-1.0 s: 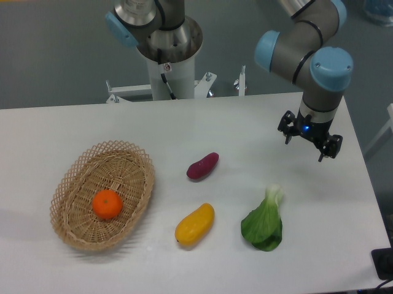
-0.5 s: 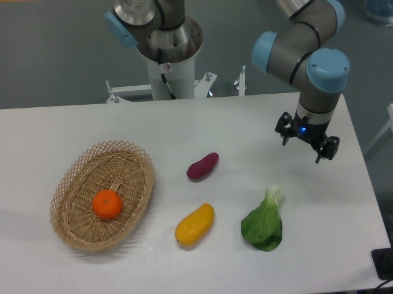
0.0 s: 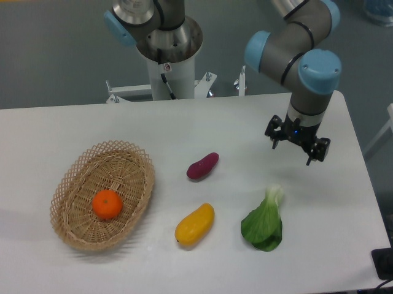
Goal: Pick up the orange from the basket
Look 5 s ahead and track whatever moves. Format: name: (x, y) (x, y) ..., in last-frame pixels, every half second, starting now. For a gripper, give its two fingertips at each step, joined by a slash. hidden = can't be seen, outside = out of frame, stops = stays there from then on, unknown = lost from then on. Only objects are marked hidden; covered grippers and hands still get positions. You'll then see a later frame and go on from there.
orange: (107, 204) (107, 204) (107, 204) (107, 204) (107, 204) (106, 205) (103, 206) (111, 203) (154, 196) (205, 189) (245, 183)
gripper: (306, 162)/(274, 148) (276, 176)/(243, 164) (230, 191)/(196, 180) (170, 199)/(139, 185) (133, 203)/(104, 187) (119, 207)/(92, 190) (112, 213)/(97, 204) (106, 206)/(97, 201) (177, 208)/(166, 203) (220, 200)/(208, 195) (261, 184)/(249, 179)

